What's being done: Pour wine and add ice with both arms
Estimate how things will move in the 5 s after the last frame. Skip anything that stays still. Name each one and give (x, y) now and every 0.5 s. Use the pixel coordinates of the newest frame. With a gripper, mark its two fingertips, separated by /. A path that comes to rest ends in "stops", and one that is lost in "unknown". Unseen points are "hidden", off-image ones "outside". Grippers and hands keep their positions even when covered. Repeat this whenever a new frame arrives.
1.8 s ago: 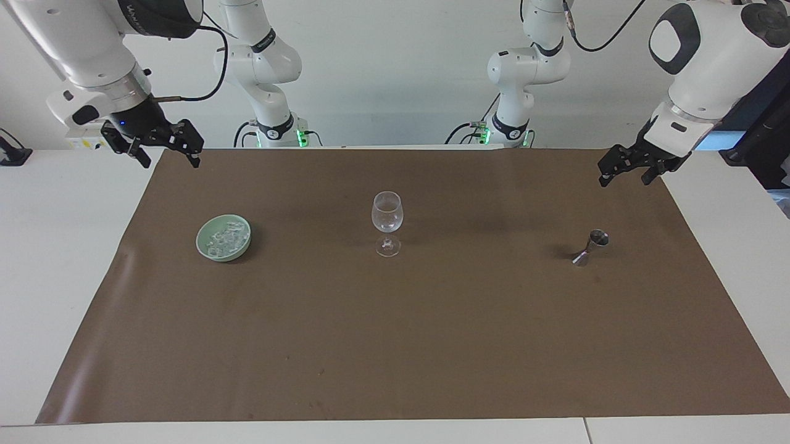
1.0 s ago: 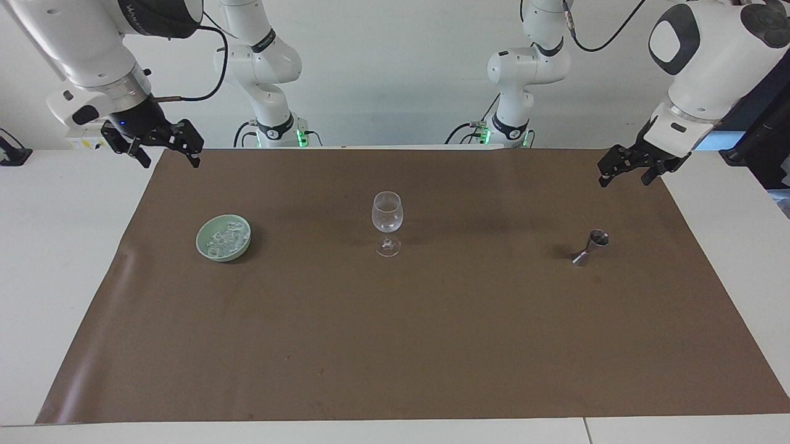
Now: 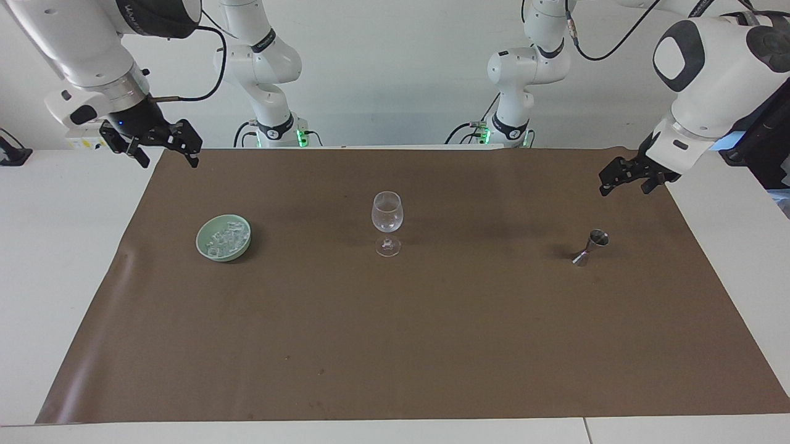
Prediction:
robot's left gripper: (606, 193)/(644, 191) (616, 239)/(655, 236) (619, 251)/(655, 245) (623, 246)/(648, 233) (633, 261)/(631, 236) (646, 274)/(632, 245) (639, 272)/(625, 243) (617, 263)/(600, 236) (607, 256)/(589, 230) (597, 256)/(578, 230) (599, 260)/(578, 234)

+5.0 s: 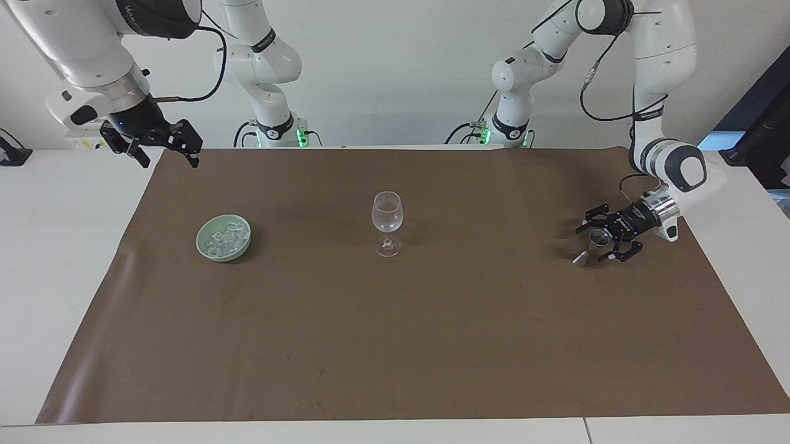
metal jigger: (590, 248) (590, 248) (590, 247) (592, 243) (585, 231) (552, 211) (488, 207) (437, 203) (421, 201) (416, 204) (412, 207)
robot's left gripper: (599, 260)/(578, 234) (596, 262)/(576, 237) (586, 258)/(577, 246) (588, 256)/(583, 250) (591, 242)/(586, 235) (547, 221)/(543, 214) (487, 221)/(483, 213) (432, 216)/(429, 209) (419, 213)/(418, 206) (414, 215)/(414, 210) (410, 217)/(411, 212)

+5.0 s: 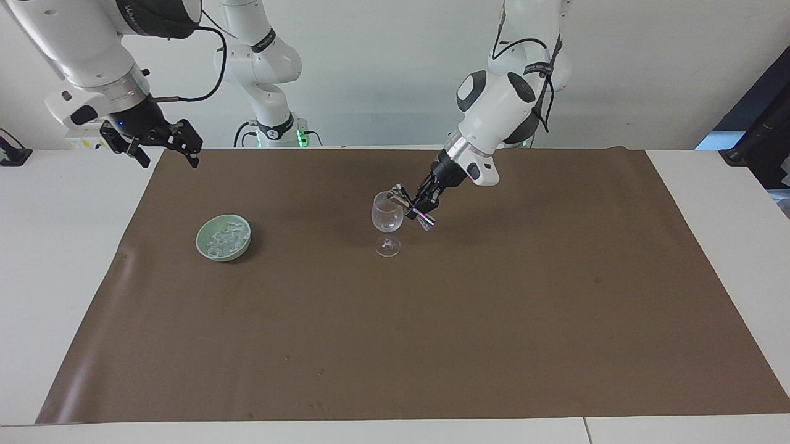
metal jigger: (412, 207) (414, 210) (416, 211) (415, 211) (410, 211) (406, 211) (405, 211) (405, 211) (405, 210) (414, 212) (446, 224)
robot's left gripper: (410, 217)/(411, 212) (410, 219)/(412, 214) (411, 219)/(413, 215) (413, 220)/(416, 216) (405, 219)/(409, 215) (407, 221)/(412, 218) (404, 219)/(410, 217) (403, 218)/(409, 216) (400, 216)/(406, 214) (411, 220)/(416, 217) (437, 230)/(438, 225)
robot's right gripper: (148, 164)/(194, 164) (148, 164)/(194, 164) (148, 164)/(194, 164) (148, 164)/(194, 164) (148, 164)/(194, 164) (150, 164)/(196, 164) (165, 173)/(211, 170) (178, 212)/(222, 203) (197, 240)/(235, 229) (202, 244)/(232, 234) (211, 245)/(235, 237)

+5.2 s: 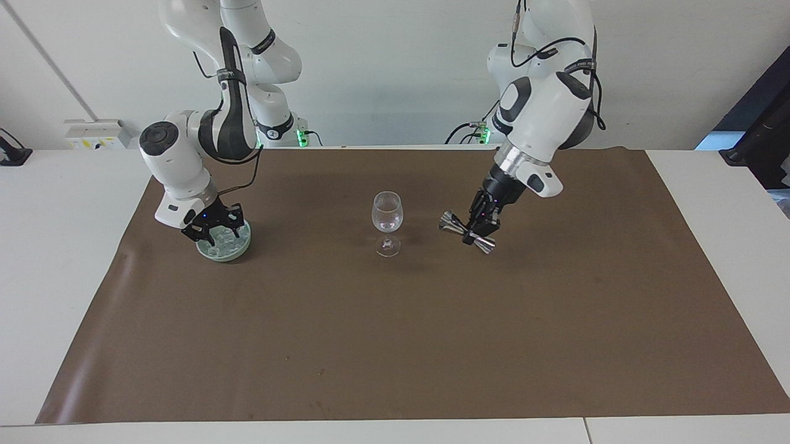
metal jigger: (468, 233) (535, 245) (587, 248) (602, 250) (601, 252) stops
clear ice cube: (227, 237) (227, 237) (227, 237) (227, 237) (227, 237) (227, 237) (226, 236) (222, 234) (236, 224) (296, 197) (373, 174)
robot's left gripper: (467, 242)/(466, 236) (536, 257)/(532, 251) (590, 261)/(583, 255) (602, 259)/(594, 254) (601, 264)/(593, 259) (597, 268)/(589, 263) (595, 266)/(587, 261) (611, 262)/(579, 244) (626, 232)/(601, 212) (661, 225)/(648, 204) (631, 231)/(645, 211)
robot's right gripper: (214, 244)/(236, 236) (216, 244)/(238, 236) (215, 241)/(236, 235) (217, 241)/(233, 236) (220, 240)/(232, 237) (221, 240)/(231, 237) (220, 239)/(230, 237) (216, 238)/(226, 234) (228, 228)/(238, 224) (290, 199)/(301, 196) (374, 172)/(385, 170)

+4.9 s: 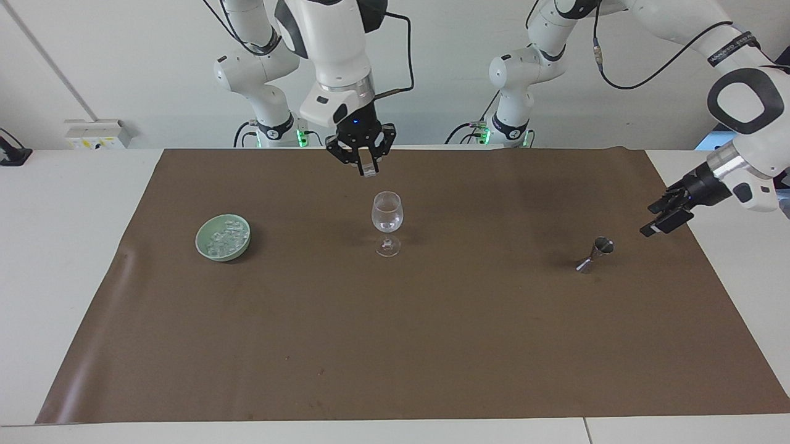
clear ice cube: (369, 169) (386, 191) (389, 197) (389, 197) (389, 203) (388, 222) stops
robot's left gripper: (645, 232)/(652, 211) (612, 213)/(638, 198) (601, 191)/(640, 187) (600, 168)/(639, 166) stops
robot's right gripper: (363, 173)/(375, 171) (381, 194)/(392, 192) (383, 202)/(394, 200) (383, 202)/(394, 200) (382, 202)/(394, 200) (380, 199)/(395, 196) (344, 199)/(365, 196) (222, 190)/(268, 186) (185, 175)/(231, 175) (165, 175)/(210, 174) (168, 174)/(214, 173)

